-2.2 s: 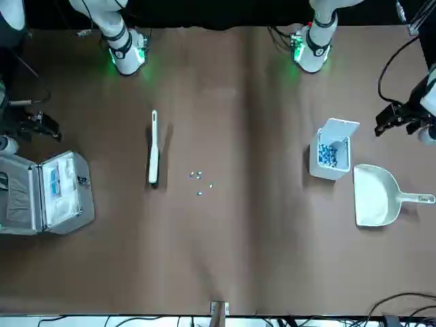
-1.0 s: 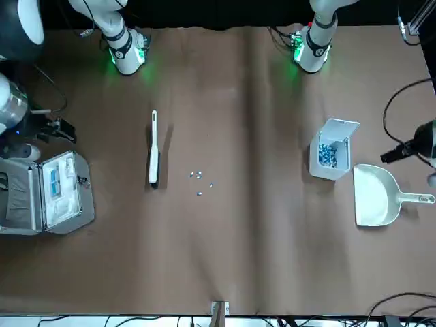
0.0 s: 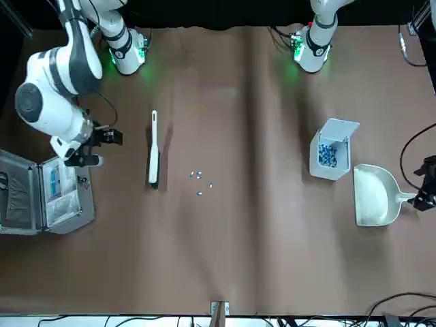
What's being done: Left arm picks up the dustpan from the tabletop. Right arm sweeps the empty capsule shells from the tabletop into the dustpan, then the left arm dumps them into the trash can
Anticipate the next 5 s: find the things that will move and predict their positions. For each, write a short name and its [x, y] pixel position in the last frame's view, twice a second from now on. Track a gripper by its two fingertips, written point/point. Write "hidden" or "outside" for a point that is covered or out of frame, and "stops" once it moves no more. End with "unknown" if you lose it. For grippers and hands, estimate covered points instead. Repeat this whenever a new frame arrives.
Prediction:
pale green dustpan: [381, 196] [381, 196] [381, 196] [381, 196] [381, 196] [381, 196] [382, 195] [382, 195] [388, 197] [398, 198] [400, 189]
left gripper: [122, 144]/[122, 136] [137, 143]/[138, 135] [145, 139]/[149, 134] [150, 140]/[158, 138] [151, 138]/[161, 137] stops
right gripper: [416, 208]/[409, 200] [417, 211]/[416, 190] [416, 214]/[415, 188] [414, 216]/[414, 189] [416, 212]/[415, 189] [417, 209]/[417, 192] [418, 206]/[418, 195] [418, 205]/[419, 198] [425, 205]/[425, 198] [435, 206]/[435, 198] outside

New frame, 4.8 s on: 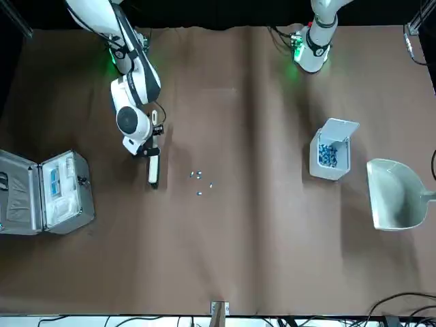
white hand brush: [154, 149] [154, 149] [154, 149] [154, 149] [154, 149] [154, 149] [155, 150] [156, 150] [156, 150] [155, 154] [157, 159]
pale green dustpan: [401, 195] [397, 181] [367, 180] [325, 174] [295, 176] [268, 180] [254, 183] [247, 183] [243, 181] [237, 182] [233, 179]
right gripper: outside outside [407, 188]/[408, 178] [365, 184]/[366, 174] [329, 183]/[330, 175] [297, 184]/[297, 177] [281, 185]/[281, 177] [274, 184]/[274, 177] [269, 184]/[269, 176] [262, 185]/[262, 178] [257, 183]/[257, 176]

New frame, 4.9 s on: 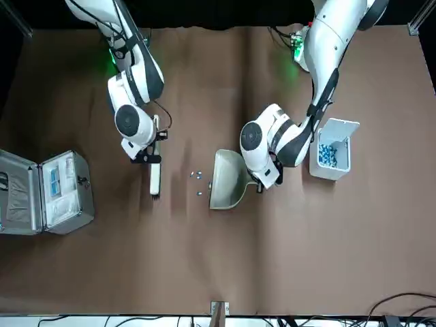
white hand brush: [155, 158] [168, 166] [176, 166] [183, 166] [184, 167] [181, 172] [183, 170] [190, 165] [196, 162] [201, 162] [207, 161]
blue capsule shell: [198, 177] [198, 177] [198, 177] [198, 177] [198, 177] [198, 177] [198, 177] [198, 177] [201, 178] [205, 178] [211, 179]
blue capsule shell: [199, 193] [199, 193] [199, 193] [199, 193] [199, 193] [199, 193] [199, 193] [199, 193] [200, 193] [203, 193] [209, 194]
left gripper: [153, 142]/[159, 142] [166, 149]/[172, 150] [175, 151]/[181, 151] [181, 151]/[187, 151] [182, 152]/[188, 153] [179, 156]/[185, 157] [182, 154]/[188, 155] [188, 150]/[194, 150] [194, 147]/[200, 147] [200, 146]/[206, 147] [206, 145]/[212, 146]

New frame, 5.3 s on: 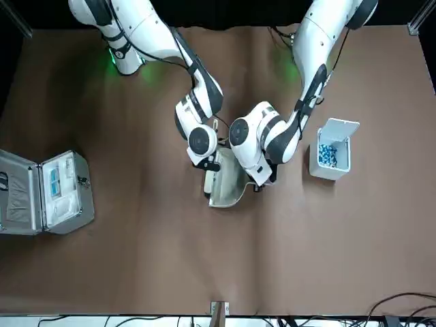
white hand brush: [211, 160] [216, 159] [221, 157] [226, 158] [221, 161] [214, 165] [199, 170] [172, 175] [149, 176] [149, 156] [149, 136]
pale green dustpan: [233, 178] [233, 178] [233, 178] [233, 178] [233, 179] [233, 182] [232, 185] [234, 189] [245, 190] [280, 189] [316, 189]
blue capsule shell: hidden hidden [232, 178] [234, 179] [233, 180] [235, 181] [238, 182] [242, 184] [252, 188] [286, 188] [320, 189]
blue capsule shell: hidden hidden [240, 171] [241, 172] [242, 173] [241, 175] [239, 178] [242, 182] [252, 185] [286, 184] [320, 184]
blue capsule shell: [215, 179] [221, 181] [226, 183] [230, 183] [229, 184] [227, 187] [225, 191] [230, 193] [251, 193] [286, 194] [320, 196]
blue capsule shell: [214, 186] [226, 185] [237, 185] [239, 185] [240, 187] [238, 190] [237, 197] [242, 205] [251, 207] [285, 207] [320, 207]
blue capsule shell: [213, 194] [225, 193] [235, 192] [237, 193] [236, 195] [235, 197] [236, 201] [241, 207] [250, 211] [285, 211] [319, 212]
left gripper: [210, 144]/[216, 145] [215, 143]/[221, 144] [220, 142]/[226, 143] [224, 143]/[231, 143] [220, 145]/[226, 145] [214, 146]/[220, 147] [199, 148]/[206, 150] [174, 152]/[181, 154] [150, 156]/[157, 157] [148, 137]/[155, 138] [147, 118]/[154, 118]
right gripper: [256, 183]/[257, 176] [256, 183]/[257, 176] [256, 183]/[257, 176] [256, 183]/[257, 176] [257, 185]/[258, 178] [258, 188]/[259, 180] [260, 192]/[261, 185] [267, 197]/[267, 190] [281, 203]/[283, 195] [317, 204]/[319, 195] [354, 204]/[356, 195]

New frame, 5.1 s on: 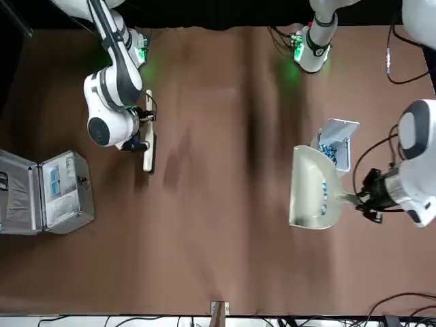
pale green dustpan: [321, 189] [350, 180] [358, 176] [364, 172] [365, 175] [363, 179] [363, 177] [364, 172] [362, 167] [357, 161] [356, 157]
blue capsule shell: [325, 189] [351, 184] [359, 182] [365, 180] [366, 184] [364, 186] [364, 178] [362, 168] [355, 158] [336, 152] [328, 149]
blue capsule shell: [324, 184] [351, 179] [358, 177] [363, 175] [364, 179] [363, 181] [361, 174] [358, 164] [350, 154] [332, 149] [324, 147]
blue capsule shell: [325, 196] [351, 191] [359, 188] [365, 186] [367, 189] [365, 191] [365, 183] [365, 172] [358, 161] [339, 153] [330, 150]
blue capsule shell: [324, 207] [350, 201] [359, 196] [365, 192] [367, 193] [366, 195] [367, 187] [367, 175] [361, 163] [351, 157] hidden
blue capsule shell: [324, 212] [350, 205] [358, 201] [365, 196] [367, 198] [367, 199] [368, 190] [369, 179] [365, 168] [356, 162] hidden
left gripper: [146, 115]/[153, 116] [145, 114]/[152, 115] [146, 117]/[153, 118] [147, 119]/[154, 120] [148, 121]/[154, 121] [148, 121]/[156, 122] [147, 122]/[157, 123] [147, 124]/[158, 125] [142, 132]/[152, 130] [112, 151]/[115, 145] [80, 160]/[82, 153]
right gripper: [358, 204]/[360, 196] [385, 202]/[388, 194] [394, 199]/[397, 191] [401, 197]/[405, 189] [403, 199]/[406, 190] [401, 200]/[405, 192] [403, 195]/[407, 187] [407, 188]/[410, 180] [406, 180]/[408, 172] [397, 169]/[398, 160] [396, 162]/[396, 153]

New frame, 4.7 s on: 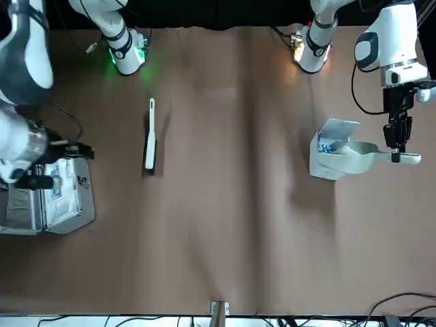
pale green dustpan: [356, 158] [356, 157] [359, 151] [367, 151] [378, 163] [388, 182] [391, 192] [389, 193] [388, 194] [387, 189] [386, 185]
left gripper: [91, 159]/[93, 152] [71, 162]/[72, 154] [48, 146]/[50, 140] [39, 132]/[42, 126] [34, 126]/[36, 120] [32, 125]/[35, 120] [34, 124]/[37, 119] [37, 121]/[39, 116] [39, 120]/[41, 114] [37, 124]/[39, 119] [35, 127]/[38, 122]
right gripper: [396, 162]/[396, 153] [396, 162]/[396, 153] [401, 172]/[404, 162] [411, 182]/[415, 173] [425, 197]/[429, 188] [434, 205]/[435, 196] [434, 206]/[434, 197] [430, 207]/[432, 198] [427, 206]/[429, 198] [423, 198]/[425, 191] [421, 193]/[422, 185]

